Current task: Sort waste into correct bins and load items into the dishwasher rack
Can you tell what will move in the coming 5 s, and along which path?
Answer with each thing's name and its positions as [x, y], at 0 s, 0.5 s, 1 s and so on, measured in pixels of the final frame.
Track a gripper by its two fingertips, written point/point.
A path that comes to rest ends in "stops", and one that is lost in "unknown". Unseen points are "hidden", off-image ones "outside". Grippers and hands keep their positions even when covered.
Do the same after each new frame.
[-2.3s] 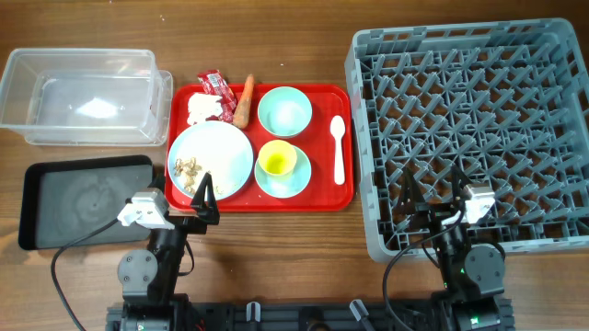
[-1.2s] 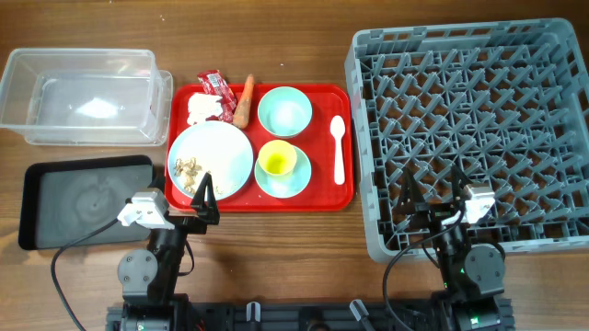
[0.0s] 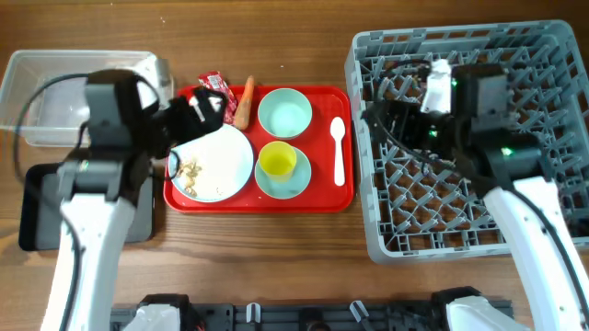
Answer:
yellow cup: [277, 159] [277, 159] [266, 96] [272, 87] [285, 92] [349, 121] [394, 142] hidden hidden hidden [393, 148]
light blue bowl: [283, 170] [283, 170] [283, 170] [283, 170] [283, 170] [283, 170] [286, 170] [293, 169] [300, 169] [304, 168] hidden
robot's left gripper: [185, 115]/[224, 99] [261, 155]/[275, 153] [247, 99]/[247, 99] [262, 98]/[262, 98] [264, 105]/[264, 86] [215, 88]/[214, 64] [214, 90]/[215, 65] [202, 115]/[224, 86] [58, 168]/[97, 121] [53, 170]/[92, 121] [53, 170]/[92, 121]
robot's right gripper: [366, 114]/[407, 119] [360, 117]/[400, 121] [355, 105]/[388, 105] [298, 110]/[306, 83] [288, 115]/[294, 97] [391, 136]/[420, 138] [380, 146]/[414, 152] [332, 102]/[358, 99] [311, 180]/[318, 179] [403, 104]/[403, 104] [577, 98]/[577, 98]

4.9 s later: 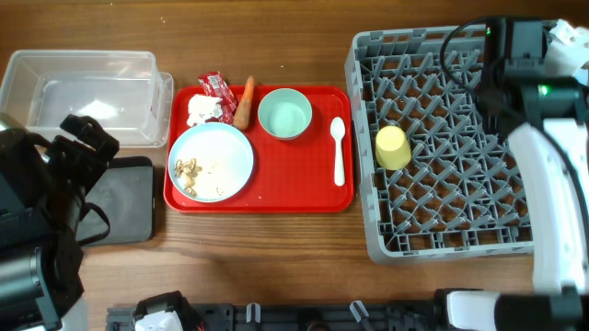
light blue bowl: hidden [536, 86] [495, 81] [446, 81] [421, 89] [419, 95] stops
mint green bowl: [284, 113] [284, 113] [284, 113] [284, 113] [284, 113] [287, 112] [295, 107] hidden hidden [556, 93] [571, 98]
robot's right gripper: [577, 95]/[578, 95] [551, 93]/[551, 93] [505, 89]/[506, 89] [433, 100]/[450, 96] [341, 88]/[363, 85] [305, 119]/[309, 119] [355, 79]/[355, 79] [585, 86]/[586, 87] [583, 111]/[583, 111] [491, 83]/[507, 82] [516, 88]/[534, 98]

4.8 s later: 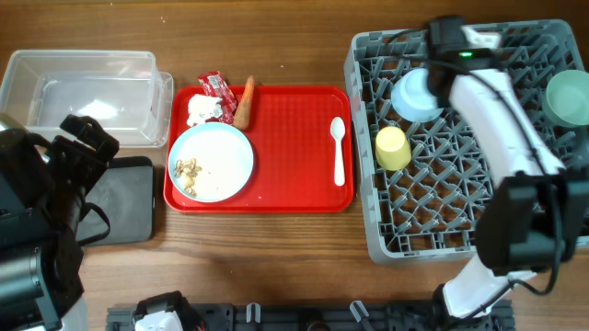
mint green bowl: [571, 98] [571, 98] [571, 102] [582, 101] [578, 98] [553, 93] [527, 88] [497, 99] [477, 110] [473, 112] [473, 112]
robot's right gripper: [481, 92]/[498, 94] [582, 109]/outside [579, 129]/[582, 136] outside outside [582, 107]/[582, 107] [543, 94]/[544, 94] [503, 97]/[512, 95] [394, 93]/[414, 87] [315, 141]/[336, 137] [330, 158]/[335, 158]

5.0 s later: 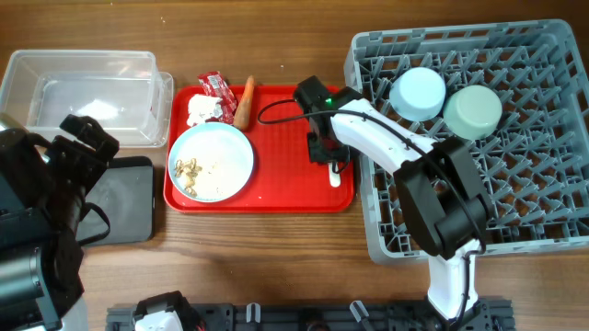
white plastic spoon: [332, 152] [337, 134] [384, 99] hidden [364, 92] stops
carrot: [244, 103] [244, 103] [244, 103] [244, 103] [244, 103] [244, 103] [244, 103] [246, 104] [249, 105] [253, 108] [183, 137]
robot's left gripper: [53, 170]/[92, 121] [53, 170]/[92, 121] [53, 170]/[92, 121] [53, 170]/[92, 121] [53, 170]/[92, 121] [53, 170]/[92, 121] [53, 170]/[92, 121] [115, 116]/[147, 82] [231, 105]/[257, 98] [252, 110]/[258, 109] [205, 110]/[212, 107]
robot's right gripper: [330, 158]/[335, 158] [331, 128]/[332, 128] [369, 87]/[389, 85] [336, 102]/[386, 86] [408, 141]/[470, 129] [405, 167]/[454, 163] [401, 172]/[446, 167] stops

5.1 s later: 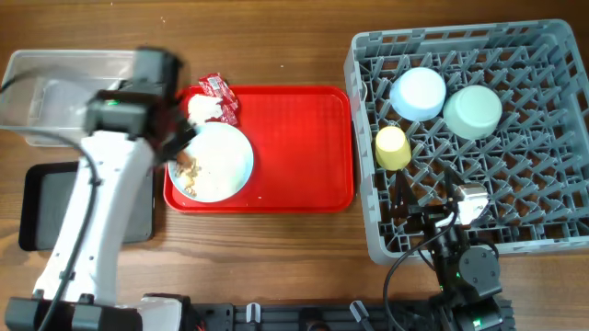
carrot: [169, 143] [130, 208] [132, 219] hidden hidden hidden [129, 229] [129, 229] hidden [129, 229] [129, 229]
crumpled white napkin: [204, 109] [204, 109] [204, 109] hidden [204, 109] hidden hidden hidden [102, 119] stops
red wrapper: [220, 97] [220, 97] [220, 97] [222, 98] [226, 98] [226, 99] [209, 105] [207, 105] [184, 102] [127, 95] [124, 99]
robot's left gripper: [164, 152]/[170, 147] [122, 231]/[129, 192] [190, 99]/[228, 81] [210, 108]/[210, 108] [182, 85]/[197, 79] [203, 114]/[204, 113] [100, 72]/[116, 60] [178, 83]/[209, 68] [212, 109]/[212, 109] [114, 73]/[129, 58] [202, 103]/[224, 95]

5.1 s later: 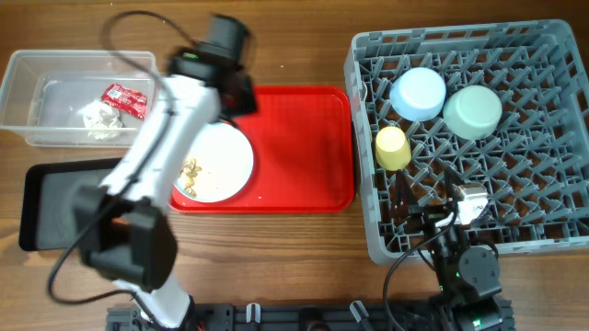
light blue plate: [211, 162] [211, 162] [206, 149] [180, 136] [133, 153] [116, 153] [114, 160] [107, 165] [146, 118] [245, 70] [362, 78]
food scraps and rice: [194, 174] hidden [188, 160] [163, 150] [127, 177] [112, 181] [112, 202] stops
robot's left gripper: [229, 114]/[251, 109] [247, 152]/[259, 151] [241, 160]/[241, 160] [232, 132]/[232, 132] [162, 125]/[162, 125] [137, 113]/[137, 113] [127, 128]/[127, 128] [114, 148]/[114, 148] [139, 136]/[139, 136] [270, 72]/[270, 72] [360, 72]/[360, 72]

